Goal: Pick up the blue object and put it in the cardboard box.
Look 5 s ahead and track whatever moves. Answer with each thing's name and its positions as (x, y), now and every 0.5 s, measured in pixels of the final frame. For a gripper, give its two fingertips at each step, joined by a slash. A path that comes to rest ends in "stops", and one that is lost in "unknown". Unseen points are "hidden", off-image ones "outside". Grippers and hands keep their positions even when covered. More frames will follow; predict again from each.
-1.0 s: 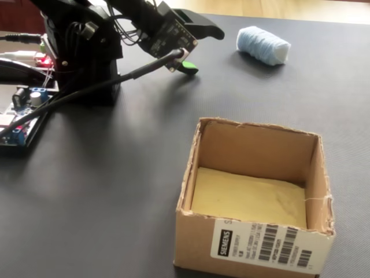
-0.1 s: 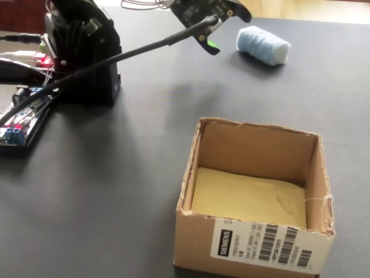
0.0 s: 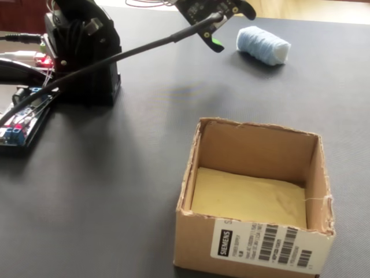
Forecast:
light blue thread spool: (264, 46) (264, 46) (269, 46) (274, 45) (268, 45) (259, 52) (255, 63) (251, 75) (247, 115) (266, 223) (266, 223)
black robot gripper: (221, 50)/(253, 17) (240, 45)/(276, 21) (248, 55)/(280, 32) (257, 52)/(283, 34) (252, 50)/(277, 31) (249, 56)/(274, 34) (252, 66)/(277, 44) (255, 76)/(280, 54) (254, 120)/(282, 98) (255, 123)/(284, 92) (260, 82)/(288, 37)

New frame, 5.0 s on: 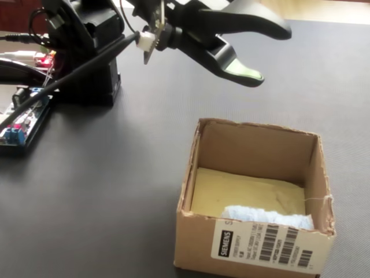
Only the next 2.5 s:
black robot gripper: (260, 82)/(288, 37) (233, 91)/(260, 50) (216, 97)/(244, 61) (209, 102)/(238, 69) (206, 104)/(235, 72) (206, 104)/(235, 72)

